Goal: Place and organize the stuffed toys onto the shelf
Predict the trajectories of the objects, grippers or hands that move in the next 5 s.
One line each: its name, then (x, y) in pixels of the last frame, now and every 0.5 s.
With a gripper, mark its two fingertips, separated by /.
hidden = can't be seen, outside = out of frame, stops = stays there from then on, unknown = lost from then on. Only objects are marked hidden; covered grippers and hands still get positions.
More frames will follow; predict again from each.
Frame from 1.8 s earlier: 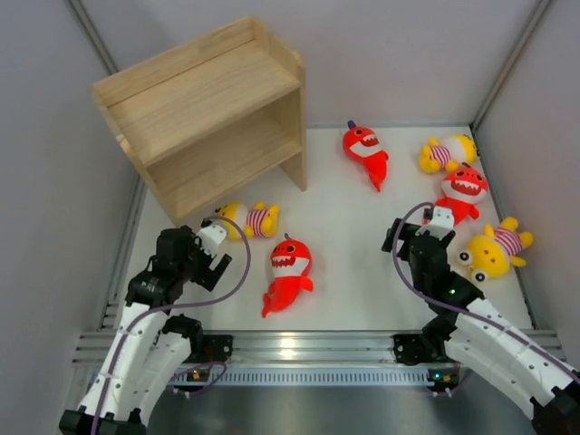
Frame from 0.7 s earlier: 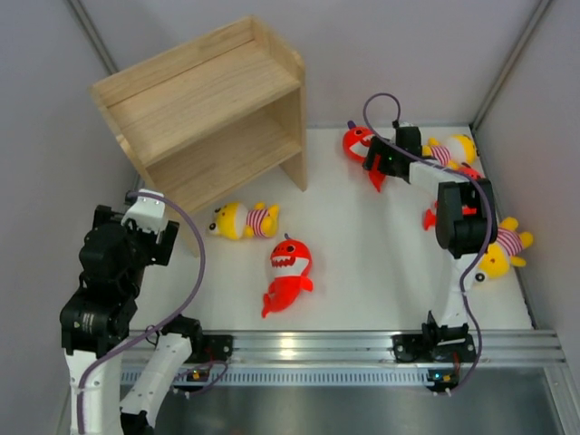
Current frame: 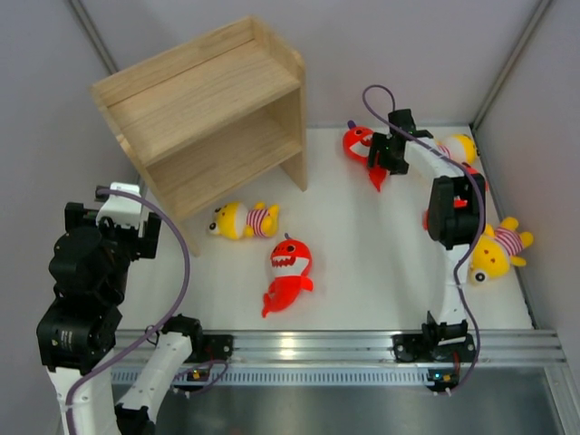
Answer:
red shark plush: (366, 153) (372, 154) (361, 129) (330, 66) (289, 48) (252, 53) (247, 53) (251, 53) (246, 56) (241, 59) (247, 56)
robot's left gripper: (94, 217)/(144, 222) (89, 218)/(140, 224) (89, 218)/(141, 224) (91, 217)/(142, 223) (96, 217)/(145, 224) (98, 217)/(147, 224) (100, 217)/(149, 225) (104, 217)/(152, 226) stops
robot's right gripper: (369, 170)/(389, 174) (379, 177)/(380, 177) (398, 135)/(399, 135) (372, 67)/(372, 67) (334, 41)/(334, 41) (294, 58)/(295, 58) (247, 78)/(266, 81) (283, 62)/(309, 62) (269, 99)/(279, 98) (264, 105)/(268, 106) (258, 104)/(286, 107)

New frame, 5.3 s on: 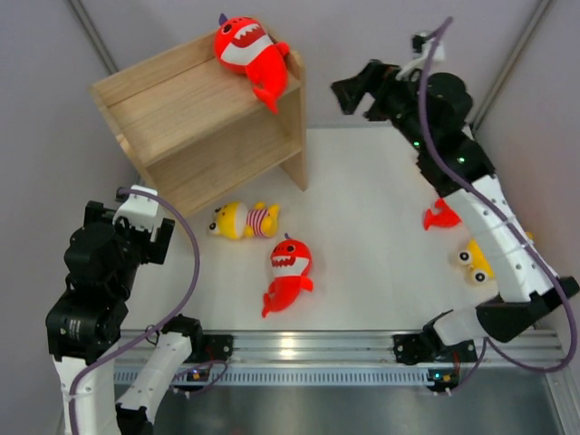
red shark plush: (459, 196) (459, 196) (461, 191) (457, 132) (389, 27) (238, 42) (221, 51) (205, 67) (194, 80) stops
robot's left gripper: (111, 219)/(157, 230) (126, 224)/(168, 239) (129, 224)/(170, 240) (129, 224)/(170, 240) (123, 202)/(168, 222) (163, 145)/(201, 174) (188, 132)/(221, 161) (184, 134)/(218, 166) (186, 135)/(219, 167) (183, 137)/(217, 167) (178, 177)/(211, 206)
robot's right gripper: (334, 84)/(367, 86) (442, 188)/(465, 210) (441, 212)/(449, 221) (465, 176)/(466, 177) (387, 37)/(389, 37) (241, 86)/(243, 85) (220, 95)/(228, 94) (221, 106)/(225, 105) (213, 108)/(234, 105) (223, 105)/(254, 98) (304, 181)/(333, 162)

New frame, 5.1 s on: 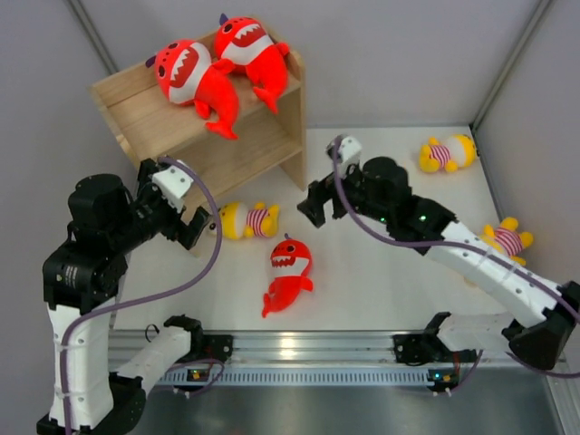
red shark plush: (288, 275) (290, 272) (294, 265) (306, 193) (290, 181) (282, 179) (234, 125) (157, 86) (144, 88) (159, 98) (158, 108)
robot's left gripper: (180, 186)/(212, 215) (204, 225)/(225, 254) (233, 233)/(244, 263) (252, 219)/(256, 256) (264, 201)/(267, 241) (274, 220)/(274, 221) (246, 179)/(247, 180) (171, 121)/(172, 121) (200, 106)/(201, 107) (202, 137)/(202, 137) (200, 148)/(200, 148)
robot's right gripper: (299, 204)/(326, 184) (292, 256)/(304, 244) (301, 245)/(302, 245) (332, 170)/(333, 169) (312, 156)/(312, 156) (295, 151)/(295, 150) (306, 146)/(315, 132) (312, 154)/(322, 141) (314, 163)/(324, 150) (301, 159)/(312, 145) (232, 111)/(243, 101)

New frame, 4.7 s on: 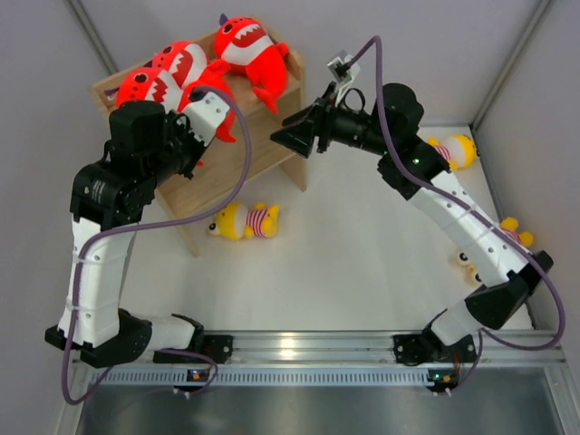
red shark plush: (159, 106) (158, 110) (158, 110) (154, 104) (143, 104) stops
robot's left gripper: (199, 144)/(199, 144) (198, 147)/(199, 148) (195, 149)/(196, 150) (162, 136)/(201, 165) (86, 145)/(144, 165) (109, 148)/(159, 170) (122, 146)/(169, 168) (115, 150)/(164, 171) (119, 152)/(167, 173) (127, 159)/(173, 182) (130, 164)/(175, 187)
robot's right gripper: (271, 135)/(282, 122) (209, 121)/(220, 113) (200, 129)/(208, 122) (194, 122)/(194, 122) (173, 119)/(174, 119) (169, 126)/(181, 123) (196, 110)/(213, 107) (202, 108)/(219, 107) (208, 106)/(231, 102) (282, 94)/(318, 80) (451, 140)/(474, 154)

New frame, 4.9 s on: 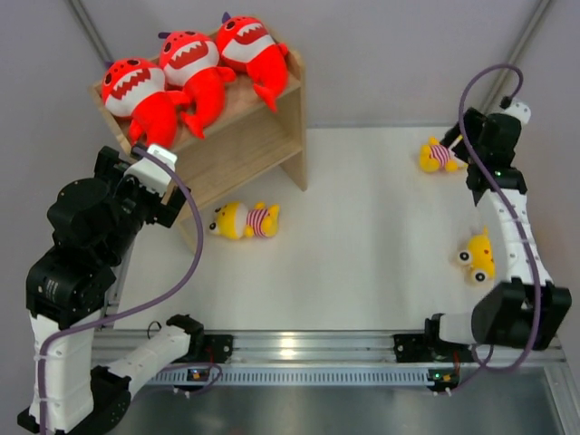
yellow plush with striped shirt: (449, 153) (448, 152) (454, 146) (448, 150) (376, 198) (369, 201) (363, 204) (358, 206) (335, 192) (311, 178) (279, 144)
robot's left gripper: (130, 164)/(175, 187) (118, 170)/(165, 190) (65, 190)/(120, 193) (72, 185)/(125, 189) (83, 176)/(135, 182) (85, 176)/(138, 183) (87, 175)/(140, 184) (91, 175)/(143, 184) (91, 175)/(142, 184) (89, 175)/(141, 183) (79, 178)/(132, 184)
robot's right gripper: (449, 132)/(473, 146) (433, 162)/(449, 176) (435, 159)/(439, 162) (432, 159)/(432, 159) (371, 219)/(371, 219) (383, 219)/(402, 222) (375, 213)/(395, 216) (374, 220)/(387, 224) (375, 197)/(375, 197) (347, 179)/(347, 179) (305, 149)/(306, 149)

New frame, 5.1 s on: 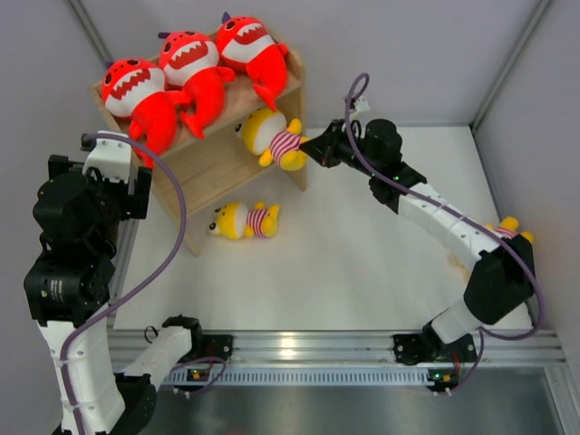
yellow plush with striped shirt: (274, 139) (262, 132) stops
yellow plush with striped shirt: (245, 221) (245, 221) (245, 221) (245, 221) (245, 220) (245, 216) (242, 217) (225, 207) (203, 192) (182, 178) (184, 179)
robot's left gripper: (79, 178)/(132, 184) (81, 176)/(134, 183) (83, 176)/(136, 183) (69, 190)/(122, 193) (65, 196)/(118, 195) (71, 193)/(123, 193) stops
robot's right gripper: (301, 146)/(302, 145) (283, 136)/(285, 136) (296, 140)/(324, 134) (296, 218)/(318, 205) (263, 231)/(280, 214) (257, 228)/(271, 216) (267, 230)/(268, 229) (256, 191)/(257, 190) (211, 193)/(212, 192) (189, 194)/(190, 193) (181, 208)/(197, 193)

